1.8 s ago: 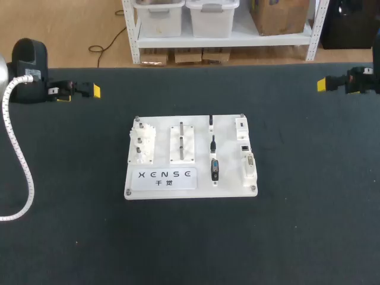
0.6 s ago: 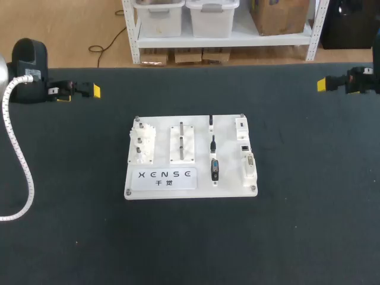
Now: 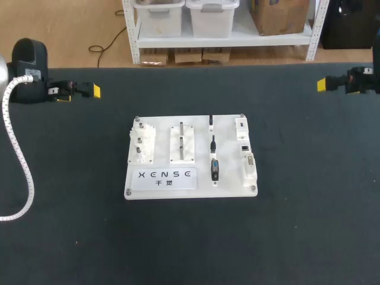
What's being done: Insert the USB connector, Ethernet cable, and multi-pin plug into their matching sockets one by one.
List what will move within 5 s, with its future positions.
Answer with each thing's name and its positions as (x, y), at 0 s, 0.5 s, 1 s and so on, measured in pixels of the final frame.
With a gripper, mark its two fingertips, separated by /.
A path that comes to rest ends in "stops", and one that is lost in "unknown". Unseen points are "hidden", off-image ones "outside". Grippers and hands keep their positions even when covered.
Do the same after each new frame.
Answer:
robot's right gripper: (320, 88)/(346, 90) (320, 88)/(346, 90) (314, 84)/(340, 85) (256, 76)/(287, 75) (215, 101)/(249, 97) (207, 112)/(240, 107) (207, 112)/(240, 106) (205, 117)/(237, 110) (198, 123)/(231, 117) (197, 124)/(223, 121) (208, 124)/(218, 123)

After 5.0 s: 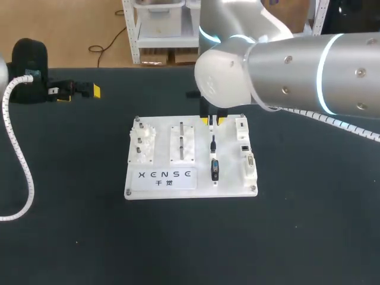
small black USB connector: (211, 120) (211, 120) (212, 119) (212, 118) (214, 111) (220, 106) (241, 113) (243, 117) stops
robot's right gripper: (208, 124)/(218, 123) (211, 123)/(215, 123) (211, 122)/(214, 122) (211, 121)/(214, 121) (211, 114)/(214, 114) (219, 106)/(222, 106) (239, 114)/(243, 114) (243, 118)/(247, 118) stops

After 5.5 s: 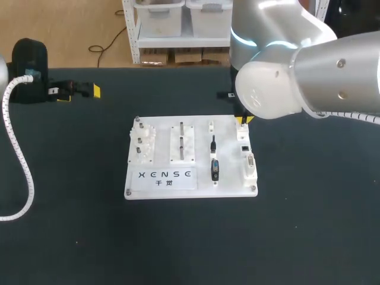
robot's right gripper: (243, 122)/(246, 122) (244, 124)/(247, 124) (244, 124)/(247, 124) (230, 106)/(251, 104) (205, 122)/(240, 117) (205, 142)/(240, 136) (207, 150)/(241, 145) (207, 150)/(241, 145) (207, 149)/(242, 145) (206, 151)/(241, 147) (213, 149)/(228, 147)

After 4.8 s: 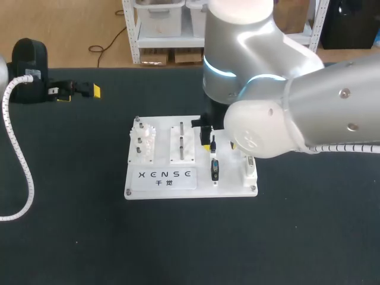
black Ethernet plug: (213, 144) (214, 144) (213, 144) (213, 144) (214, 144) (214, 142) (221, 137) (237, 136) (242, 139) (247, 141) (247, 140)
robot's right gripper: (210, 149)/(234, 147) (213, 148)/(226, 147) (210, 150)/(225, 148) (210, 148)/(224, 146) (213, 149)/(218, 148) (213, 147)/(218, 147) (216, 138)/(221, 137) (238, 142)/(244, 141) (245, 145)/(251, 145) stops

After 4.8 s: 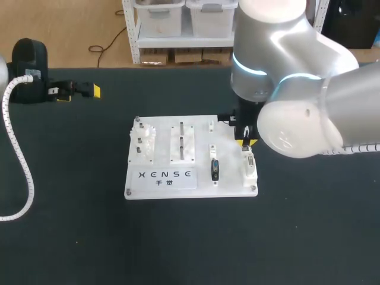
robot's right gripper: (244, 144)/(250, 144) (246, 144)/(251, 144) (247, 148)/(253, 147) (248, 149)/(254, 149) (247, 148)/(253, 148) (238, 142)/(256, 142) (212, 144)/(249, 142) (199, 162)/(236, 161) (195, 166)/(232, 165) stops

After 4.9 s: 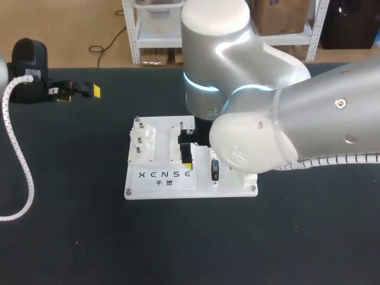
black multi-pin plug with blue insert: (215, 170) (215, 170) (215, 170) (215, 170) (215, 170) (215, 170) (215, 166) (217, 159) (234, 153) (251, 155) (256, 157)
robot's right gripper: (194, 168)/(232, 167) (196, 170)/(231, 168) (200, 173)/(230, 170) (209, 172)/(222, 171) (212, 172)/(224, 171) (214, 171)/(221, 171) (213, 170)/(220, 169) (214, 159)/(221, 159) (233, 152)/(241, 152) (250, 157)/(257, 157) (253, 158)/(260, 158)

